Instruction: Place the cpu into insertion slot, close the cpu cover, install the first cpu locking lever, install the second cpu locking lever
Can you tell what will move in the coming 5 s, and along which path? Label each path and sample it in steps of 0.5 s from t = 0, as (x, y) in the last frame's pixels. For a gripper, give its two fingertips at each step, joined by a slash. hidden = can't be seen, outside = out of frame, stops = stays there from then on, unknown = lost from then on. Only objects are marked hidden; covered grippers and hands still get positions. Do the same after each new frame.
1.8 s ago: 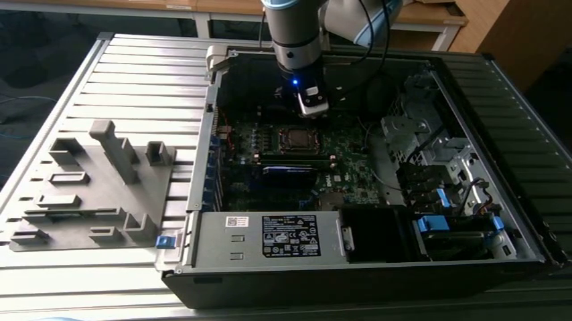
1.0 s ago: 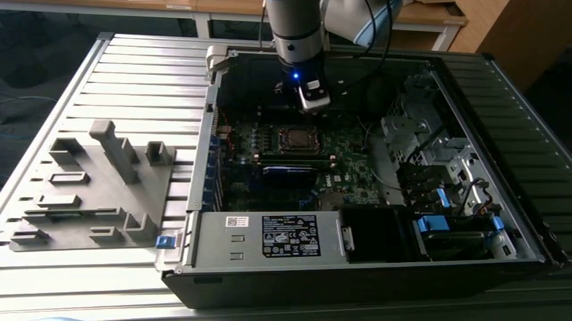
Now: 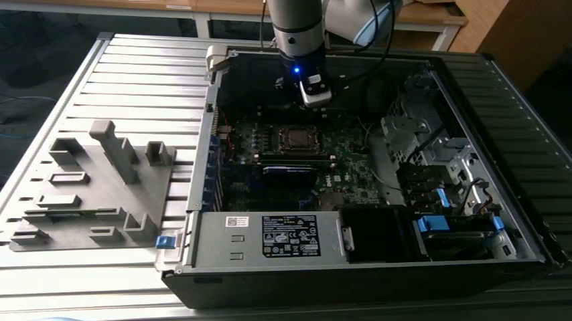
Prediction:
gripper: (313, 118)/(312, 118) (307, 120)/(307, 120) (301, 122)/(301, 122) (297, 124)/(297, 124) (297, 124)/(297, 124) (297, 124)/(297, 124) (297, 124)/(297, 124) (298, 123)/(297, 123) (298, 120)/(298, 120) stops

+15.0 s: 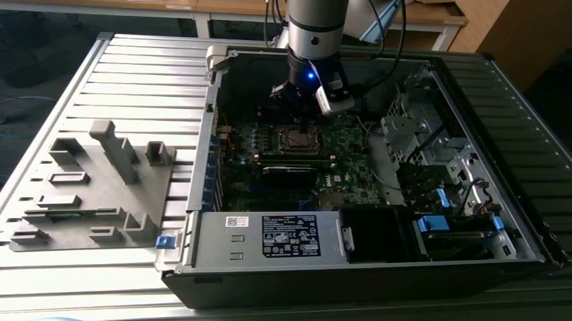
gripper: (306, 133)/(305, 133) (306, 132)/(305, 132) (306, 132)/(305, 132) (306, 133)/(305, 133) (306, 134)/(306, 134) (306, 135)/(306, 135) (306, 137)/(306, 137) (307, 139)/(306, 139) (306, 141)/(306, 141) (304, 143)/(304, 143) (301, 144)/(301, 144)

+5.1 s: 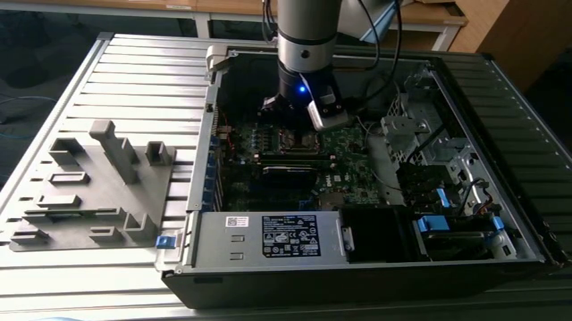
gripper: (300, 144)/(300, 144) (297, 146)/(297, 146) (294, 147)/(293, 147) (292, 149)/(291, 149) (289, 151)/(289, 151) (287, 152)/(286, 152) (285, 154)/(285, 154) stops

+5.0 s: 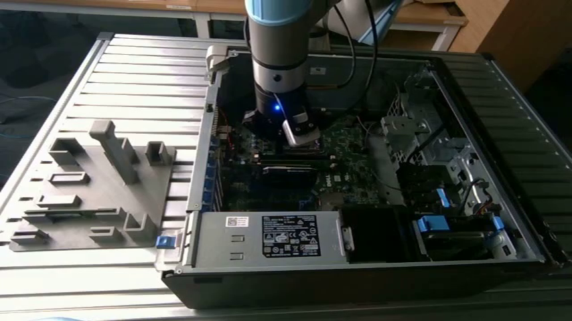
gripper: (282, 153)/(282, 153) (282, 153)/(281, 153) (281, 153)/(281, 153) (281, 153)/(281, 153) (281, 149)/(281, 149) (281, 148)/(281, 148) (281, 146)/(281, 146) (281, 141)/(281, 141) (282, 134)/(282, 134) stops

